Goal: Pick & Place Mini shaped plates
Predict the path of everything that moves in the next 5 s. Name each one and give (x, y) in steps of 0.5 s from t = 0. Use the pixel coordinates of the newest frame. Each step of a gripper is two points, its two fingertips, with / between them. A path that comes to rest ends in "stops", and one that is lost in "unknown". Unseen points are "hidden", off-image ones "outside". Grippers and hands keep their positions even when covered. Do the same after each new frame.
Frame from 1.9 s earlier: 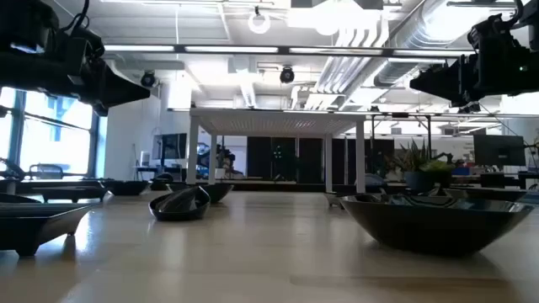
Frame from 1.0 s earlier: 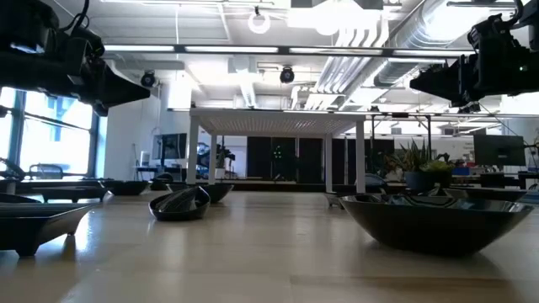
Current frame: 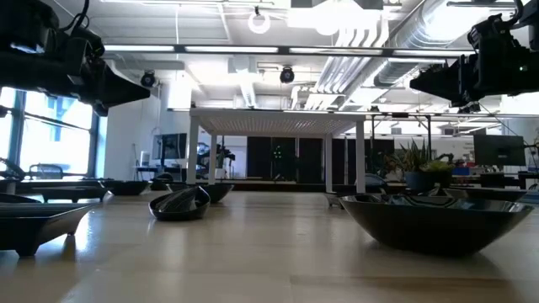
robot's right gripper: (411, 84)/(411, 84) (411, 84)/(411, 84) (411, 81)/(411, 82) (412, 65)/(412, 66) (415, 68)/(415, 68) (415, 79)/(415, 79) (400, 117)/(400, 117) (412, 134)/(413, 135) (409, 157)/(407, 156) (420, 176)/(419, 175) (425, 189)/(423, 189)

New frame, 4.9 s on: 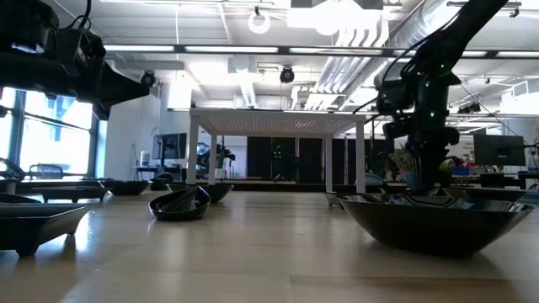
small black shaped plate: (428, 195) (429, 186) (431, 176) (433, 167) (370, 80) (303, 44) (254, 83) (246, 108) stops
robot's left gripper: (148, 95)/(148, 95) (145, 87)/(145, 87) (154, 96)/(154, 96) (156, 98)/(156, 98) (156, 98)/(156, 98) (156, 98)/(156, 98) (156, 98)/(156, 98) (155, 101)/(155, 101) (155, 100)/(155, 100) (174, 94)/(174, 94) (210, 111)/(210, 111)
robot's right gripper: (424, 187)/(422, 187) (427, 199)/(426, 200) (429, 188)/(429, 188) (447, 161)/(447, 161) (393, 72)/(393, 72) (300, 55)/(300, 55) (260, 93)/(261, 93) (257, 103)/(258, 104) (286, 87)/(286, 87) (326, 40)/(326, 40) (345, 38)/(345, 38)

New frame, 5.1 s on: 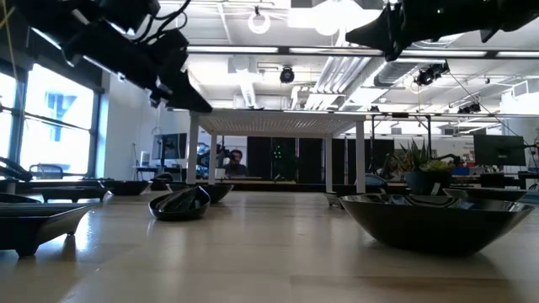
robot's left gripper: (212, 109)/(212, 109) (208, 115)/(208, 115) (204, 104)/(204, 104) (200, 71)/(200, 71) (207, 46)/(207, 46) (221, 75)/(221, 75) (248, 64)/(248, 64) (261, 83)/(265, 81) (262, 106)/(265, 107) (260, 109)/(262, 110) (260, 110)/(260, 110)
robot's right gripper: (345, 37)/(345, 37) (345, 38)/(345, 38) (345, 43)/(345, 43) (347, 49)/(347, 49) (352, 56)/(352, 57) (357, 70)/(357, 70) (356, 73)/(356, 73) (356, 65)/(356, 65) stops

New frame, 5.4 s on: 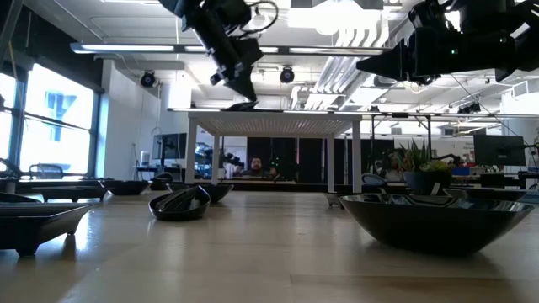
robot's left gripper: (254, 101)/(254, 101) (248, 104)/(249, 103) (230, 110)/(235, 108) (229, 118)/(234, 116) (229, 122)/(233, 121) (232, 121)/(232, 121) (235, 119)/(235, 119) (230, 120)/(230, 120) (225, 122)/(229, 121) (221, 111)/(226, 110) (227, 111)/(227, 111)
robot's right gripper: (356, 65)/(356, 65) (356, 69)/(356, 69) (356, 70)/(356, 70) (356, 68)/(356, 68) (356, 68)/(356, 68) (356, 68)/(356, 68) (356, 68)/(356, 68) (357, 76)/(357, 76) stops

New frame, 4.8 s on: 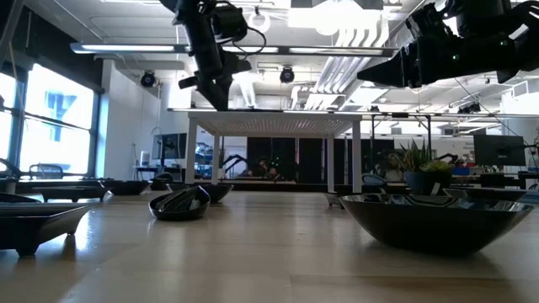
robot's left gripper: (224, 112)/(226, 112) (224, 113)/(224, 113) (230, 120)/(230, 120) (236, 116)/(236, 116) (238, 91)/(238, 91) (216, 86)/(216, 86) (197, 105)/(197, 105) (196, 113)/(196, 113) (196, 113)/(196, 113) (197, 112)/(197, 112) (195, 116)/(195, 116)
robot's right gripper: (357, 75)/(357, 75) (357, 74)/(357, 74) (357, 74)/(357, 74) (357, 74)/(357, 74) (357, 78)/(357, 78) (359, 93)/(359, 93) (419, 127)/(421, 131) (489, 165)/(511, 167) (475, 180)/(491, 182) (360, 155)/(362, 162) (336, 175)/(334, 178)

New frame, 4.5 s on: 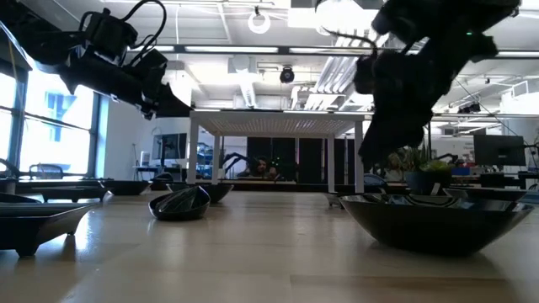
small black footed dish: (345, 200) (346, 200) (346, 200) (324, 177) (250, 82) hidden hidden hidden hidden hidden hidden
robot's right gripper: (359, 159)/(361, 165) (337, 180)/(335, 182) (350, 199)/(349, 199) (329, 174)/(328, 174) (265, 76)/(265, 76) (281, 106)/(281, 106) (288, 115)/(289, 116) (287, 105)/(293, 110) (326, 75)/(326, 75) (358, 93)/(358, 93) (391, 88)/(395, 100)

